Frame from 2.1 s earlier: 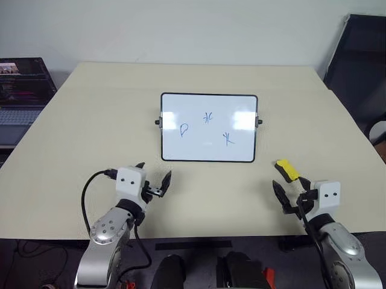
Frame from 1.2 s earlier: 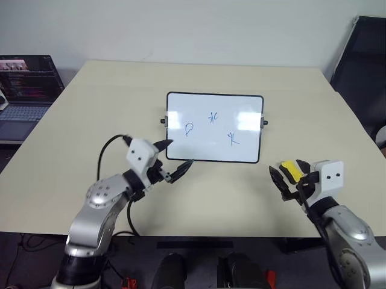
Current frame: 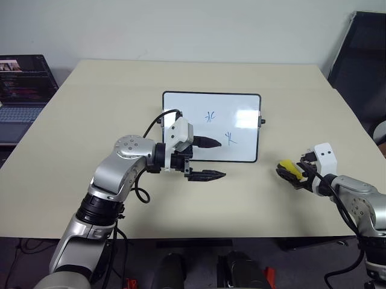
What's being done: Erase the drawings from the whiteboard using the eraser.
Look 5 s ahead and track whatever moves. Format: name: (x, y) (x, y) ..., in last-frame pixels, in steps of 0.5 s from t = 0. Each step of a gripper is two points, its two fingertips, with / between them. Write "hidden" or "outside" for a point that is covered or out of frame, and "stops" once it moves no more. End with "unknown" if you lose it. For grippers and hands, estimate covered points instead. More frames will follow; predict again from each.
yellow and black eraser: (288, 170) (291, 169) (279, 162) (239, 141) (191, 124) (178, 129) (180, 134) (182, 130) (186, 128) (189, 132) (204, 135)
left gripper: (221, 144)/(226, 175) (219, 145)/(225, 174) (202, 144)/(213, 169) (167, 141)/(185, 160) (151, 140)/(170, 157) (151, 142)/(170, 159) (155, 142)/(173, 160) (157, 141)/(176, 160) (158, 143)/(177, 161) (159, 144)/(177, 162) (162, 140)/(181, 158)
right gripper: (276, 169)/(296, 163) (279, 165)/(294, 164) (269, 159)/(282, 157) (229, 141)/(242, 135) (186, 127)/(195, 119) (175, 133)/(182, 125) (177, 138)/(184, 129) (179, 134)/(185, 125) (183, 132)/(189, 123) (186, 136)/(192, 127) (198, 138)/(207, 131)

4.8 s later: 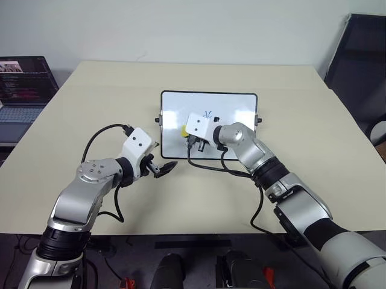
yellow and black eraser: (190, 133) (224, 139) (242, 158) (239, 146) (233, 130) (229, 136) (226, 148) (234, 147) (238, 142) (239, 134) (246, 142)
left gripper: (159, 144)/(178, 162) (165, 133)/(185, 151) (169, 131)/(189, 149) (178, 135)/(195, 155) (183, 138)/(199, 159) (185, 145)/(200, 166) (187, 152)/(201, 174) (188, 153)/(201, 175) (185, 150)/(200, 170) (172, 137)/(190, 153) (162, 131)/(184, 144)
right gripper: (186, 137)/(194, 128) (215, 140)/(228, 136) (231, 157)/(246, 154) (230, 146)/(243, 141) (228, 133)/(238, 125) (225, 141)/(234, 132) (223, 152)/(230, 144) (231, 152)/(239, 143) (232, 145)/(242, 137) (230, 134)/(243, 128) (237, 139)/(251, 136)

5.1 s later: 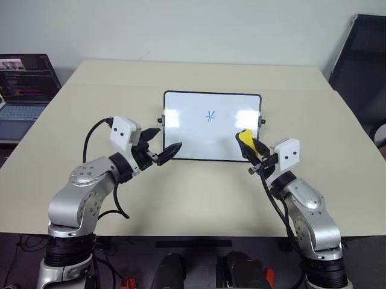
yellow and black eraser: (248, 143) (224, 134) (222, 113) (209, 125) (216, 116) (214, 120) (223, 127) (271, 168) (286, 164) stops
left gripper: (160, 129)/(182, 143) (159, 132)/(179, 147) (164, 136)/(183, 154) (165, 138)/(183, 157) (167, 140)/(185, 158) (169, 141)/(187, 160) (176, 144)/(192, 164) (206, 148)/(216, 175) (231, 152)/(236, 181) (230, 153)/(235, 182) (187, 136)/(203, 155)
right gripper: (238, 140)/(253, 138) (214, 135)/(226, 128) (217, 117)/(227, 108) (206, 129)/(213, 120) (213, 120)/(220, 111) (211, 125)/(218, 116) (219, 132)/(228, 123) (264, 170)/(277, 164) (279, 166)/(293, 161) (273, 163)/(296, 159) (259, 160)/(285, 155)

